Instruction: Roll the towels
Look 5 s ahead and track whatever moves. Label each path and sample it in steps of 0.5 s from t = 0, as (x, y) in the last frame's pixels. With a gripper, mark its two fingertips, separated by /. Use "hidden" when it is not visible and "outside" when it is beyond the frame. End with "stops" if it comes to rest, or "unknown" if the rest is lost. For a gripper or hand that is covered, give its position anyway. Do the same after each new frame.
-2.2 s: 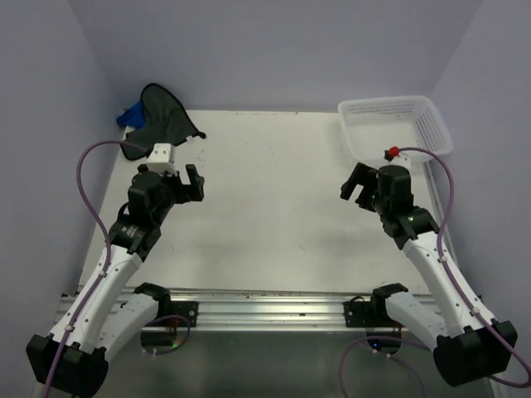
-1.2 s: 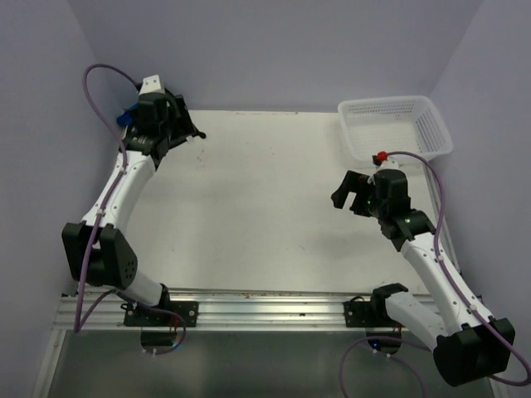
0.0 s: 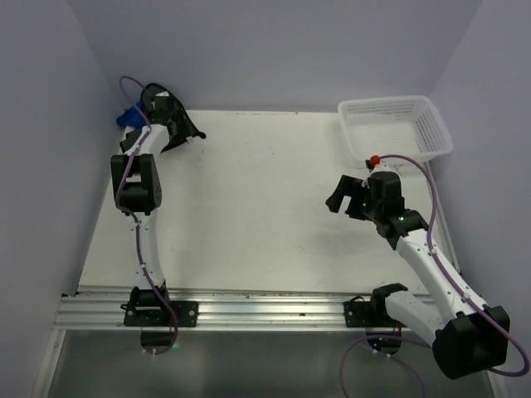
dark grey and purple towel: (160, 123) (162, 127) (167, 136) (176, 149) (202, 176) (236, 211) (259, 237) (263, 241) stops
robot's left gripper: (167, 141)/(185, 135) (170, 145)/(181, 141) (176, 151)/(177, 151) (198, 171)/(199, 170) (223, 197)/(224, 197) (256, 236)/(257, 236) (281, 278)/(287, 281) (243, 222)/(263, 223) (202, 220)/(221, 212) (210, 218)/(219, 213) (215, 219)/(215, 219)
robot's right gripper: (328, 201)/(353, 207) (328, 201)/(353, 207) (332, 202)/(357, 207) (335, 205)/(360, 211) (337, 208)/(361, 214) (321, 211)/(342, 217) (311, 234)/(333, 238) (301, 201)/(316, 204) (292, 193)/(304, 195) stops

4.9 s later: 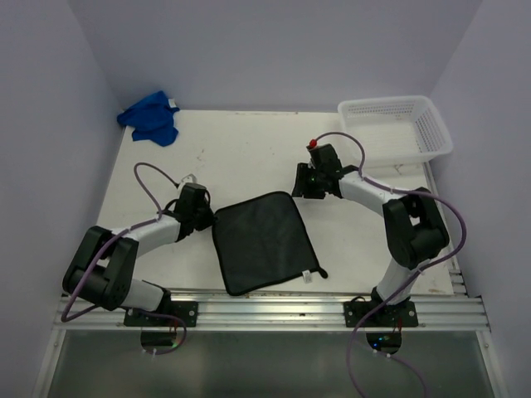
dark grey and purple towel: (265, 242) (265, 242) (263, 241) (259, 233) (255, 223) stops
robot's left gripper: (216, 218)/(216, 218) (215, 219)/(215, 219) (214, 218)/(214, 218) (216, 206)/(216, 206) (217, 186)/(217, 186) (216, 196)/(216, 196) stops
robot's right gripper: (293, 195)/(304, 196) (287, 193)/(299, 194) (279, 197)/(286, 196) (286, 193)/(286, 193) (299, 178)/(299, 178) (305, 191)/(305, 191) (285, 179)/(296, 179) (282, 181)/(294, 180) (279, 180)/(288, 180) (281, 181)/(281, 181) (285, 183)/(285, 183)

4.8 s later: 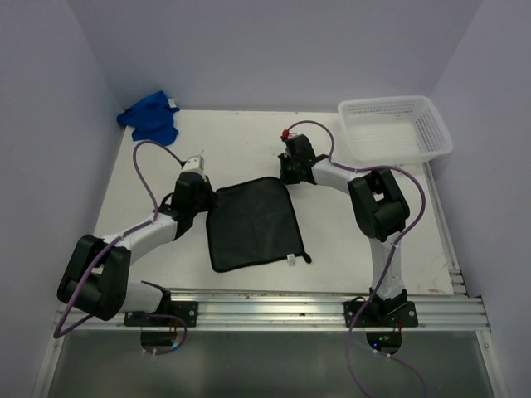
dark grey and purple towel: (255, 224) (256, 224) (256, 235) (257, 240) (257, 244) (258, 247) (258, 250) (259, 252) stops
robot's left gripper: (216, 196)/(216, 196) (218, 195)/(218, 195) (216, 206)/(216, 206) (215, 214)/(215, 214) (216, 222)/(216, 222) (214, 224)/(214, 224) (215, 232)/(215, 232) (214, 235)/(214, 235) (211, 238)/(216, 237) (205, 232)/(214, 229) (208, 228)/(217, 225)
robot's right gripper: (282, 181)/(282, 181) (291, 180)/(291, 180) (300, 203)/(300, 203) (303, 214)/(303, 214) (300, 225)/(300, 225) (304, 233)/(304, 233) (306, 239)/(306, 239) (305, 248)/(305, 248) (308, 252)/(308, 252) (307, 256)/(307, 256) (300, 258)/(310, 254)

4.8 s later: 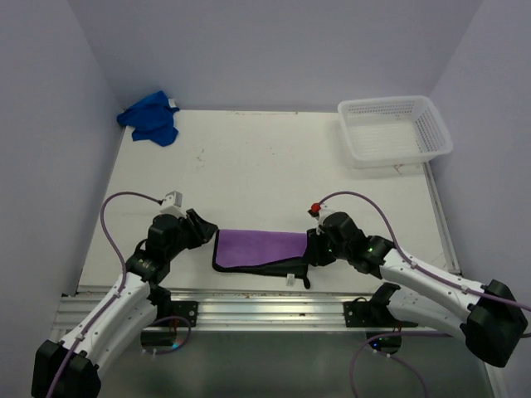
robot's left gripper: (207, 229)/(216, 226) (213, 228)/(220, 226) (222, 228)/(224, 228) (223, 231)/(223, 231) (220, 232)/(220, 232) (220, 231)/(220, 231) (219, 231)/(219, 231) (217, 229)/(217, 229) (216, 229)/(216, 229) (216, 228)/(216, 228) (220, 226)/(220, 226)
robot's right gripper: (303, 257)/(308, 256) (303, 256)/(315, 253) (304, 255)/(314, 255) (286, 229)/(293, 229) (246, 227)/(251, 227) (233, 233)/(236, 233) (238, 234)/(241, 234) (260, 230)/(265, 231) (284, 231)/(290, 232) (291, 233)/(299, 233) (294, 227)/(304, 226)

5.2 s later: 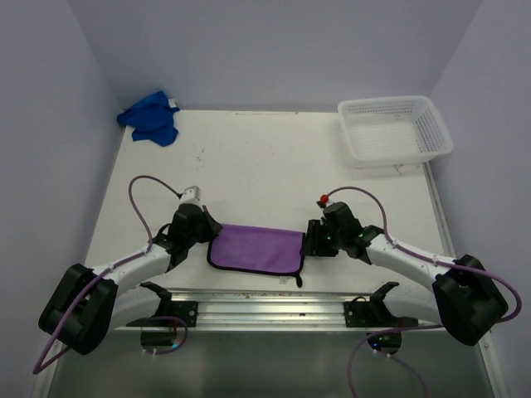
dark grey and purple towel: (256, 250) (256, 250) (256, 250) (255, 250) (264, 250) (280, 249) (278, 246) (266, 246) (264, 245) (263, 245) (259, 246)
robot's left gripper: (221, 225)/(221, 225) (221, 226)/(221, 226) (222, 223)/(222, 223) (221, 213)/(221, 213) (218, 210)/(218, 210) (222, 215)/(222, 215) (236, 231)/(236, 231) (234, 232)/(234, 232) (220, 227)/(220, 227) (216, 239)/(216, 239) (223, 242)/(223, 242)
robot's right gripper: (300, 252)/(310, 252) (293, 256)/(302, 256) (298, 252)/(304, 253) (294, 250)/(301, 250) (304, 249)/(304, 249) (329, 245)/(329, 245) (312, 233)/(312, 233) (295, 230)/(295, 230) (296, 228)/(296, 228) (294, 227)/(294, 227) (281, 227)/(281, 227)

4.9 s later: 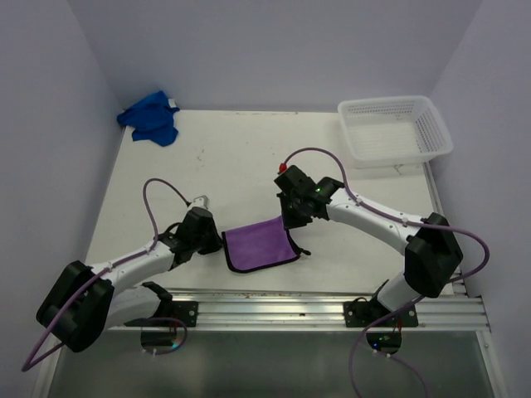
robot's left gripper: (223, 243)/(223, 243) (224, 242)/(224, 242) (224, 242)/(224, 242) (224, 241)/(224, 241) (224, 241)/(224, 241) (224, 241)/(224, 241) (224, 240)/(224, 240) (222, 239)/(222, 239) (219, 218)/(219, 218) (249, 222)/(249, 222) (245, 243)/(245, 243)
robot's right gripper: (286, 227)/(286, 227) (265, 230)/(265, 230) (247, 240)/(247, 240) (238, 243)/(238, 243) (235, 244)/(235, 244) (234, 247)/(234, 247) (227, 247)/(235, 245) (230, 240)/(240, 237) (250, 230)/(251, 229) (269, 221)/(271, 221) (269, 218)/(271, 218)

